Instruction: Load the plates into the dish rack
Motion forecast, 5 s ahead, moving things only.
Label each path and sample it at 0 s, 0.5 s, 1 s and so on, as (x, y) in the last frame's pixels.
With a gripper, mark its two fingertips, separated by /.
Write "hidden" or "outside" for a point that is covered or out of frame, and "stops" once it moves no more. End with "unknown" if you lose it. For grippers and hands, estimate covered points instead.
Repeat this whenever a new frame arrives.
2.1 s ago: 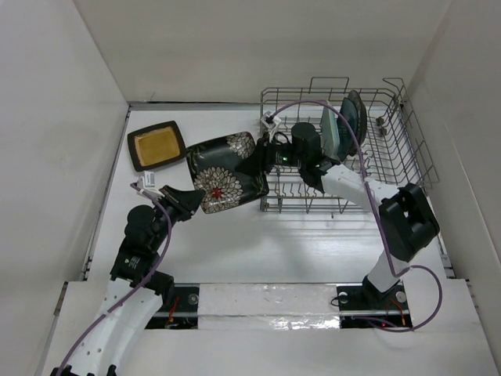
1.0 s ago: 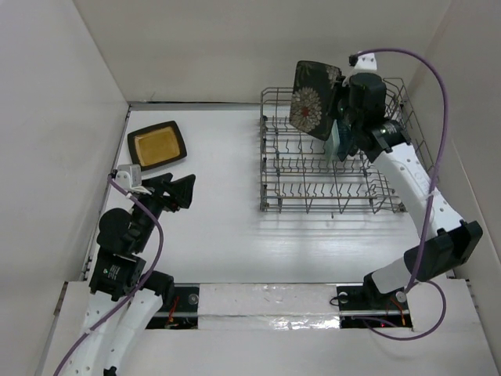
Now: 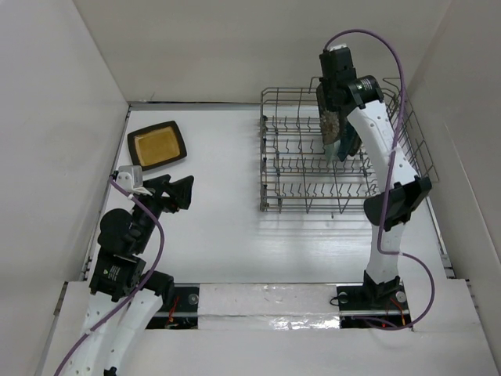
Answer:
black square floral plate: (329, 113) (321, 123) stops
robot's left gripper: (171, 173)/(190, 174) (171, 173)/(190, 174) (172, 173)/(191, 174) (172, 173)/(191, 174) (176, 173)/(194, 173) (189, 172)/(189, 172) (193, 154)/(199, 152) (146, 155)/(156, 144) (128, 166)/(136, 155) (132, 162)/(138, 154) (138, 158)/(143, 152)
robot's right gripper: (341, 102)/(345, 101) (330, 116)/(334, 115) (332, 119)/(336, 119) (334, 121)/(337, 120) (328, 111)/(335, 110) (314, 105)/(336, 103) (267, 151)/(267, 151) (248, 191)/(250, 189) stops

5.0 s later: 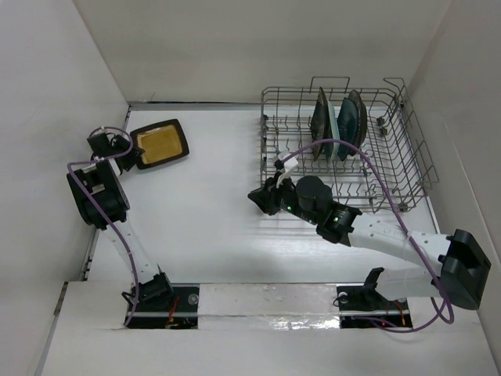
yellow square plate with black rim: (159, 144) (163, 141) (165, 148) (168, 153) (174, 152) (177, 146) (181, 141) (187, 143) (207, 138) (257, 105) (290, 98)
robot's left gripper: (139, 157)/(143, 152) (145, 156)/(145, 155) (146, 156)/(146, 156) (146, 157)/(146, 157) (146, 149)/(146, 149) (149, 148)/(149, 148) (152, 145)/(152, 145) (154, 147)/(154, 147) (156, 151)/(159, 146) (162, 146)/(169, 142) (185, 156)/(197, 157)
robot's right gripper: (249, 193)/(252, 191) (249, 192)/(252, 190) (244, 194)/(253, 187) (218, 184)/(235, 173) (210, 149)/(228, 143) (197, 144)/(216, 143) (193, 141)/(209, 143) (195, 149)/(197, 150) (209, 148)/(211, 149) (260, 110)/(263, 110) (324, 89)/(329, 90)

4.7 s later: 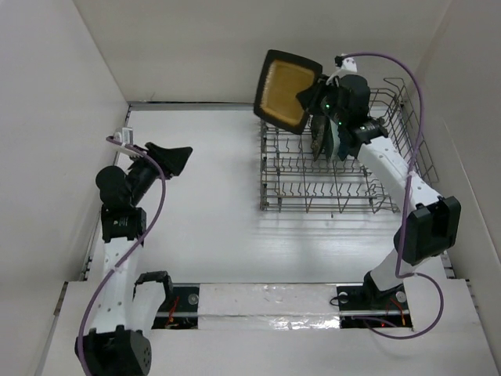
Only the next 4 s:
yellow square plate with black rim: (287, 92) (292, 103) (297, 113) (302, 123) stops
robot's left gripper: (179, 148)/(188, 147) (182, 159)/(195, 160) (180, 160)/(194, 161) stops
robot's right gripper: (296, 94)/(300, 94) (327, 91)/(332, 91) (323, 109)/(328, 108) (311, 118)/(316, 118) (313, 123)/(318, 123) (310, 120)/(315, 120) (299, 115)/(311, 114) (292, 105)/(315, 104) (292, 115)/(323, 110)

